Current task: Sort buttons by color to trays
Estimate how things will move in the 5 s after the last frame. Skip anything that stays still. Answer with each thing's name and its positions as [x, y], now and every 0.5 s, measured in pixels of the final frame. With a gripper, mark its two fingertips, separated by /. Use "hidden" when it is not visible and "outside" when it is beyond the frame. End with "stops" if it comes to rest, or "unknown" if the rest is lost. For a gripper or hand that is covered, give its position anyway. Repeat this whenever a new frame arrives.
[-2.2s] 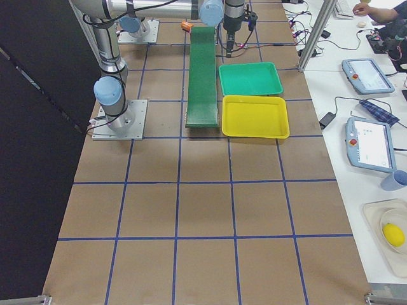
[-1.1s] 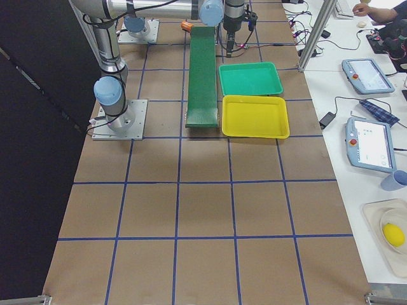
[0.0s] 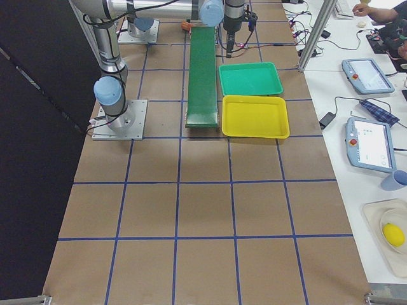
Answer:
orange cylinder with white print: [187, 27] [187, 27] hidden hidden hidden hidden [207, 34] [205, 36] [202, 38] [201, 41] [202, 42]
robot's left gripper: [192, 20]/[186, 24] [191, 24]/[185, 27] [189, 29]/[184, 31] [191, 25]/[187, 27] [207, 14]/[202, 17] [212, 23]/[207, 25] [210, 29]/[201, 32] [210, 26]/[199, 30] [209, 8]/[201, 12] [210, 4]/[206, 9] [210, 12]/[211, 17]

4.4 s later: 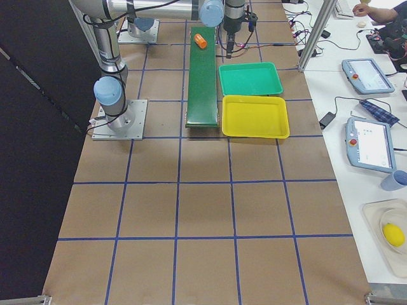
orange cylinder with white print: [200, 41] [202, 42] [203, 43] [203, 45] [203, 47] [203, 49] [203, 51] [203, 53] [203, 55] [203, 57] [202, 59]
plain orange cylinder: hidden hidden hidden hidden hidden hidden [202, 31] [205, 36] [207, 40] [204, 40] [200, 40]
robot's left gripper: [209, 3]/[205, 7] [210, 11]/[210, 16] [210, 15]/[212, 20] [210, 12]/[211, 15] [206, 9]/[209, 13] [201, 23]/[206, 27] [194, 31]/[199, 35] [198, 21]/[207, 28] [209, 9]/[214, 15] [220, 9]/[219, 16] [220, 15]/[218, 20]

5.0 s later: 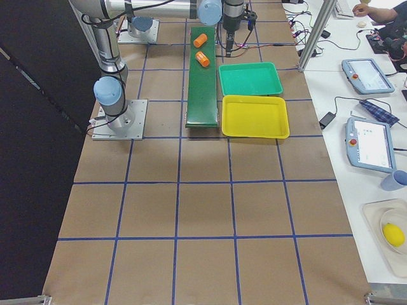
orange cylinder with white print: [202, 59] [202, 61] [202, 63] [202, 65] [202, 66] [202, 69] [202, 71] [202, 73] [202, 75] [202, 77] [202, 79]
plain orange cylinder: [200, 40] [202, 43] [203, 45] [203, 47] [203, 49] [203, 50] [203, 52] [203, 54] [203, 56] [203, 58] [203, 59]
green push button: hidden hidden hidden hidden [207, 25] [207, 28] [206, 32] [205, 34] [205, 36] stops
robot's left gripper: [220, 15]/[218, 20] [219, 20]/[217, 24] [220, 20]/[219, 23] [211, 16]/[211, 19] [202, 24]/[202, 27] [200, 28]/[200, 32] [210, 10]/[212, 17] outside/[233, 4] [238, 0]/[241, 6] [237, 4]/[240, 9] [237, 4]/[240, 10]

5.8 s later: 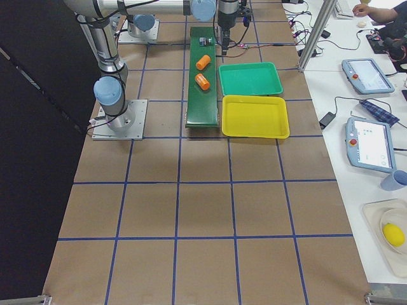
orange cylinder with white print: [202, 81] [202, 84] [202, 86] [202, 88] [202, 90] [202, 92] [202, 95] [202, 97] [202, 99] [202, 101] [202, 104]
plain orange cylinder: [203, 62] [203, 64] [203, 66] [203, 68] [203, 70] [203, 71] [203, 74] [203, 76] [202, 77] [202, 79] [202, 82]
green push button: [205, 41] [205, 43] [205, 45] [205, 47] [205, 48] [205, 50] [205, 52] [205, 54] [205, 55] [205, 57] [205, 59]
yellow push button: hidden hidden hidden hidden hidden hidden [203, 33] [198, 37] [198, 39] [198, 40] [198, 42]
robot's left gripper: [237, 6]/[239, 12] [235, 9]/[237, 14] [236, 3]/[237, 8] outside/[236, 4] [221, 10]/[223, 16] [206, 23]/[207, 29] [204, 23]/[205, 30] [213, 9]/[217, 16] [228, 0]/[230, 6] [235, 7]/[236, 13] [234, 13]/[234, 18]

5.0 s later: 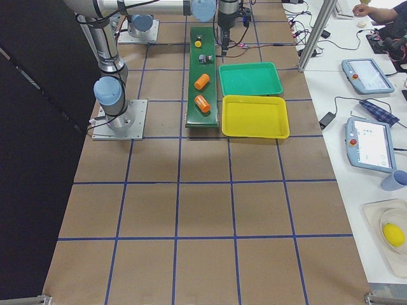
orange cylinder with white print: [202, 104] [202, 106] [202, 108] [202, 111] [202, 113] [202, 116] [202, 118] [202, 123] [203, 146] [209, 155] [217, 159]
plain orange cylinder: [202, 81] [202, 84] [202, 86] [202, 88] [202, 90] [202, 92] [202, 95] [202, 97] [202, 99] [201, 101] [199, 103]
green push button: [205, 59] [205, 61] [205, 63] [205, 65] [205, 66] [205, 68] [205, 70] [205, 73] [205, 75] [205, 77] [205, 79]
yellow push button: [198, 42] [198, 44] [198, 45] [198, 47] [198, 49] [198, 51] [198, 53] [198, 54] [198, 56] [198, 58] [198, 60]
yellow push button: hidden hidden hidden hidden [203, 35] [203, 36] [203, 37] [203, 39] [203, 41] [203, 43] [203, 45]
robot's left gripper: [234, 12]/[234, 18] [232, 15]/[232, 18] [227, 15]/[228, 18] [210, 24]/[211, 27] [204, 29]/[206, 34] [213, 9]/[217, 16] [226, 0]/[228, 5] [232, 4]/[233, 9] [227, 10]/[228, 15] [227, 8]/[227, 10] [224, 7]/[225, 10]

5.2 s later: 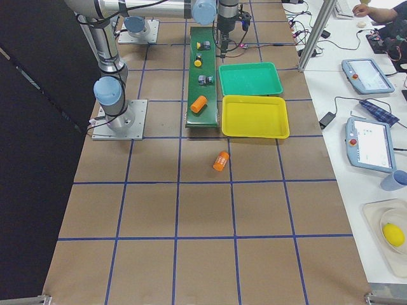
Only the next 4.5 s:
plain orange cylinder: [198, 104] [199, 107] [199, 109] [199, 112] [199, 115] [199, 117] [197, 126] [194, 140] [191, 155] [189, 163]
green push button: [205, 80] [205, 82] [205, 85] [205, 87] [205, 89] [205, 91] [212, 90] [226, 86] [240, 81] [248, 79]
yellow push button: [198, 61] [198, 63] [198, 65] [198, 67] [198, 70] [198, 72] [198, 74] [197, 76] stops
yellow push button: [203, 46] hidden hidden hidden hidden hidden hidden hidden hidden [203, 62]
robot's left gripper: [220, 11]/[220, 14] [208, 22]/[209, 25] [206, 27]/[208, 31] [214, 9]/[217, 17] outside outside outside stops
robot's right gripper: [222, 45]/[223, 57] [219, 61]/[220, 73] [225, 75]/[226, 86] [224, 76]/[225, 88] [209, 78]/[209, 89] [203, 84]/[203, 95] [203, 89]/[204, 95] [214, 84]/[214, 90] [240, 77]/[241, 82] [244, 78]/[246, 85]

